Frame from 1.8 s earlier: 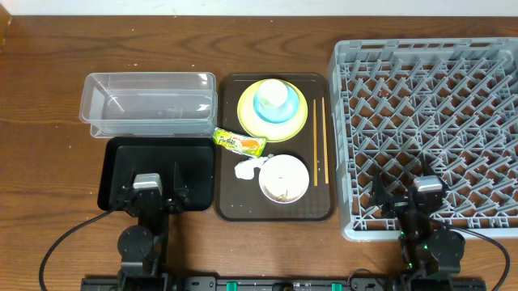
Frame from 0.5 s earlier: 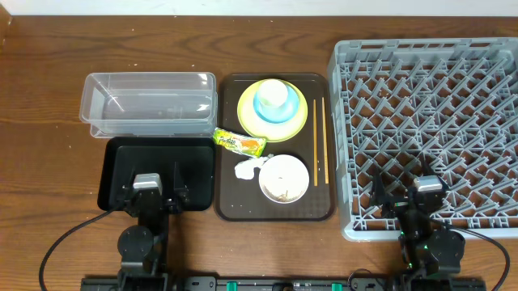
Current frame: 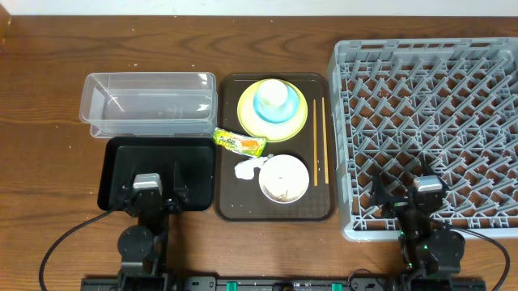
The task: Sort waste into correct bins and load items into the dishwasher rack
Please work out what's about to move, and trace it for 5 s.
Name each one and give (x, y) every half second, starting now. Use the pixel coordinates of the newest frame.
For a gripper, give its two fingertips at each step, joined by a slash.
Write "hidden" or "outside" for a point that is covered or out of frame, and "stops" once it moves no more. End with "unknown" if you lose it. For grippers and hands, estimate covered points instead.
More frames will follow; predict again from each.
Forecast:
robot's left gripper: (137, 168)/(176, 164) (137, 168)/(176, 164) (137, 168)/(176, 164) (137, 168)/(176, 164) (137, 168)/(176, 164) (137, 168)/(176, 164) (137, 168)/(176, 164) (137, 168)/(176, 164) (137, 168)/(176, 164) (138, 167)/(177, 164) (146, 179)/(185, 177)

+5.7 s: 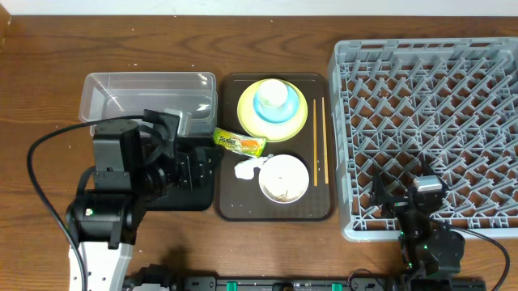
crumpled white napkin: (251, 167) (251, 167) (251, 167) (251, 167) (251, 167) (251, 167) (252, 167) (244, 148) (197, 106) (185, 95) (191, 102)
robot's left gripper: (196, 147)/(222, 151) (216, 163)/(218, 163) (224, 167)/(239, 166) (230, 166)/(245, 165) (240, 170)/(254, 170) (236, 171)/(250, 171) (241, 172)/(242, 172) (234, 159)/(235, 159) (175, 113)/(176, 113) (164, 109)/(182, 102) (178, 137)/(197, 129)

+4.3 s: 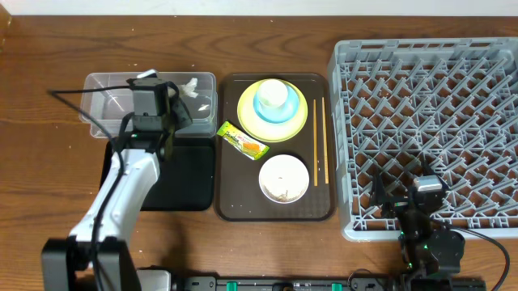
crumpled white napkin: (181, 92) (191, 102) stops
green and yellow snack wrapper: (243, 141) (243, 141) (243, 141) (243, 141) (243, 141) (243, 141) (243, 141) (244, 141) (248, 141) (248, 116) (181, 88)
robot's left gripper: (168, 107)/(174, 104) (163, 115)/(182, 107) (209, 152)/(230, 147) (215, 156)/(236, 152) (215, 148)/(239, 142) (225, 152)/(243, 143) (236, 151)/(251, 143) (242, 156)/(255, 149) (249, 153)/(249, 153) (247, 135)/(248, 134) (178, 102)/(178, 102)

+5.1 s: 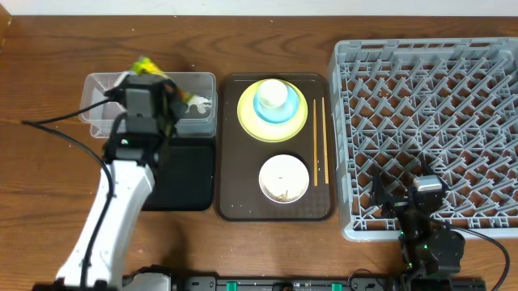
green and yellow snack wrapper: (164, 82) (177, 101) (185, 112) stops
white bowl: (284, 179) (284, 179) (284, 179) (284, 179) (284, 179) (281, 178) (277, 177) (273, 176) (268, 176) (264, 175) (247, 169)
rice and food scraps: (282, 184) (282, 184) (282, 184) (282, 184) (282, 184) (280, 183) (276, 182) (272, 181) (268, 180) (263, 180) (246, 174)
robot's left gripper: (165, 100)/(166, 100) (154, 103)/(166, 88) (190, 139)/(197, 134) (276, 172)/(284, 172) (295, 174)/(305, 176) (303, 180)/(313, 182) (302, 187)/(312, 189) (293, 179)/(303, 181) (278, 176)/(288, 179) (281, 183)/(289, 185) (283, 183)/(283, 183)

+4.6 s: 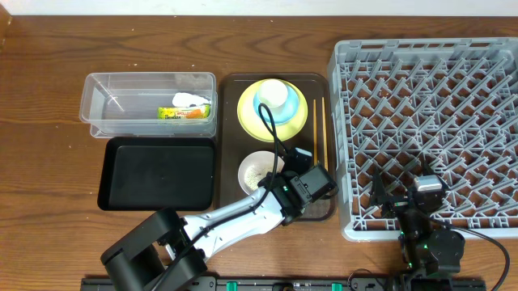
white bowl: (263, 175) (243, 167) (223, 160) (166, 160) (158, 158) (166, 153) (166, 153) (161, 158) (163, 159) (179, 161) (207, 165)
rice and food scraps: (262, 179) (242, 172) (223, 165) (166, 166) (153, 164) (155, 168) (160, 173) stops
robot's left gripper: (283, 184)/(287, 185) (280, 183)/(281, 183) (250, 163)/(251, 163) (183, 147)/(184, 146) (163, 141)/(164, 141) (159, 136)/(160, 136) (152, 139)/(152, 138) (140, 145)/(140, 145) (143, 147)/(142, 146) (167, 147)/(167, 146) (225, 159)/(226, 159)

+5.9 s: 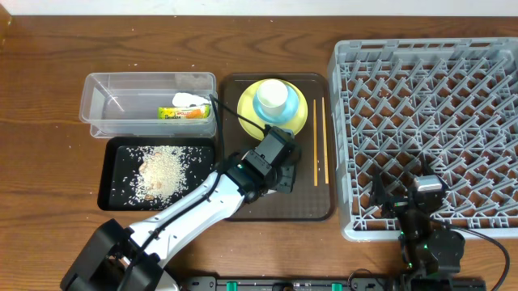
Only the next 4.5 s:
robot's left gripper: (281, 171)/(289, 172) (259, 143)/(279, 143) (178, 124)/(208, 110) stops
robot's right gripper: (376, 168)/(420, 163) (376, 168)/(420, 163) (376, 168)/(420, 163) (376, 168)/(420, 163) (376, 168)/(420, 163) (376, 168)/(420, 163) (373, 170)/(415, 166) (357, 140)/(394, 134) (283, 135)/(288, 133) (253, 178)/(261, 173)

